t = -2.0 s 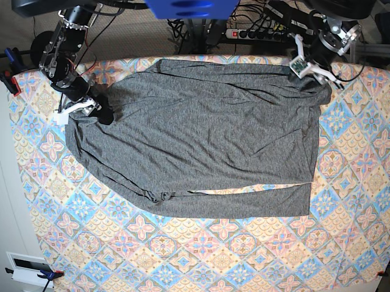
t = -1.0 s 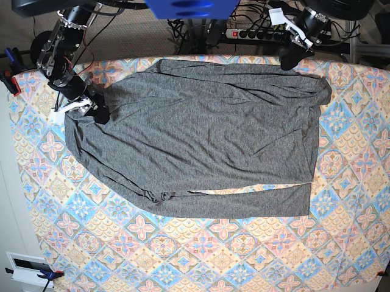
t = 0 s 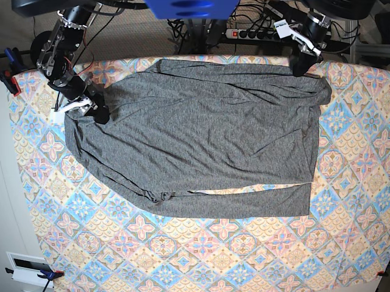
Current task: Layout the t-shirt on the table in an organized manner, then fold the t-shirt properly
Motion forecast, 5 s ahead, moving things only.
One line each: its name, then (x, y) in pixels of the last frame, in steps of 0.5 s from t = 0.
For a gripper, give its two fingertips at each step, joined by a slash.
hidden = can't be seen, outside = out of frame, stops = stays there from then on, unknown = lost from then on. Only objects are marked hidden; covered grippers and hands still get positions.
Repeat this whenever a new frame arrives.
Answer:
grey long-sleeved t-shirt: (202, 136) (202, 136) (202, 136) (202, 136) (202, 137) (201, 141) (201, 145) stops
robot's left gripper: (295, 75)/(293, 69) (292, 67)/(289, 62) (294, 74)/(292, 68) (292, 71)/(292, 71) (294, 87)/(294, 87) (316, 104)/(315, 103) (315, 98)/(302, 89) (303, 91)/(286, 79) (307, 75)/(293, 60) (285, 85)/(273, 70) (283, 80)/(277, 71)
robot's right gripper: (108, 115)/(101, 108) (108, 115)/(101, 108) (108, 115)/(101, 108) (108, 115)/(101, 108) (108, 115)/(101, 108) (108, 115)/(101, 108) (108, 115)/(100, 108) (102, 113)/(92, 108) stops

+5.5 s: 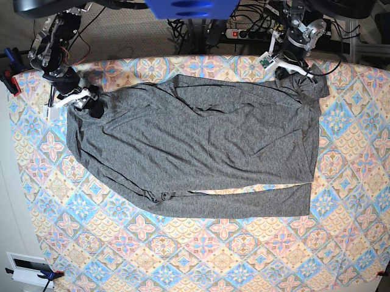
robot's left gripper: (282, 81)/(282, 80) (328, 92)/(328, 92) (337, 101)/(337, 101) (347, 119)/(329, 113) (321, 108)/(309, 103) (338, 106)/(330, 105) (332, 99)/(322, 98) (324, 88)/(314, 87) (317, 84)/(308, 84) (320, 74)/(311, 75) (325, 80)/(315, 81)
robot's right gripper: (103, 112)/(92, 107) (103, 111)/(92, 106) (104, 108)/(93, 103) (104, 108)/(93, 103) (104, 109)/(93, 104) (74, 138)/(64, 133) (95, 170)/(83, 174) (100, 154)/(88, 162) (101, 193)/(89, 195) (110, 171)/(98, 172) (106, 168)/(105, 168)

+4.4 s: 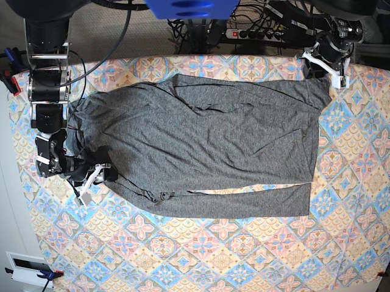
robot's left gripper: (316, 77)/(307, 77) (320, 74)/(311, 75) (367, 111)/(360, 115) (328, 167)/(324, 172) (339, 157)/(337, 164) (332, 166)/(326, 172) (305, 170)/(299, 176) (300, 170)/(294, 175) (291, 173)/(291, 173) (303, 167)/(303, 167) (311, 157)/(310, 157)
robot's right gripper: (114, 171)/(101, 173) (106, 168)/(105, 168) (106, 168)/(106, 168) (118, 170)/(118, 170) (118, 170)/(118, 170) (118, 170)/(117, 170) (118, 170)/(117, 170) (118, 170)/(117, 170) (118, 170)/(117, 170) (122, 167)/(121, 167) (106, 174)/(105, 174)

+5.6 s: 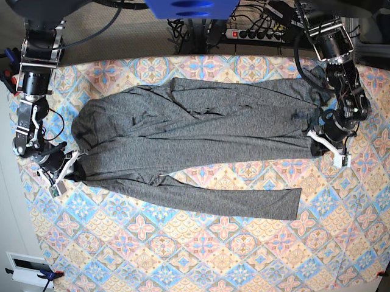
robot's left gripper: (315, 156)/(314, 156) (332, 145)/(331, 145) (328, 123)/(328, 123) (333, 115)/(322, 116) (339, 115)/(328, 118) (335, 112)/(325, 114) (331, 108)/(321, 111) stops
robot's right gripper: (83, 174)/(83, 174) (72, 165)/(72, 165) (74, 153)/(73, 153) (72, 157)/(61, 160) (115, 182)/(104, 189) (136, 205)/(125, 208) (146, 196)/(136, 199) (163, 178)/(153, 182) (162, 187)/(152, 190) (157, 186)/(146, 190) (166, 177)/(156, 182)

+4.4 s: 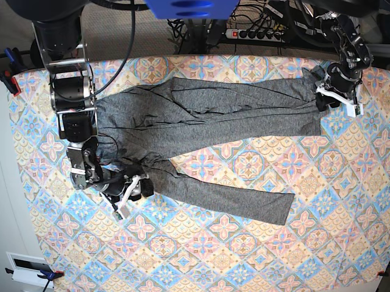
robot's right gripper: (152, 189)/(142, 192) (166, 176)/(156, 181) (156, 190)/(146, 192) (152, 182)/(142, 185) (173, 174)/(163, 180) (168, 177)/(167, 177) (139, 170)/(138, 170) (142, 146)/(142, 146) (151, 111)/(151, 112) (179, 103)/(178, 104) (189, 105)/(188, 106)

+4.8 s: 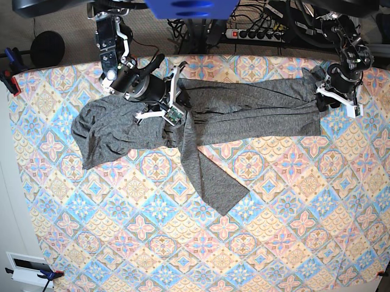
grey long-sleeved t-shirt: (195, 123) (195, 123) (195, 123) (195, 123) (195, 123) (195, 123) (195, 123) (195, 120) (195, 117) stops
robot's right gripper: (185, 104)/(185, 105) (189, 105)/(189, 105) (193, 101)/(182, 113) (181, 180)/(167, 188) (191, 179)/(178, 181) (206, 178)/(194, 179) (205, 178)/(197, 179) (204, 180)/(203, 180) (256, 142)/(255, 143) (275, 126)/(274, 127) (275, 147)/(273, 147)

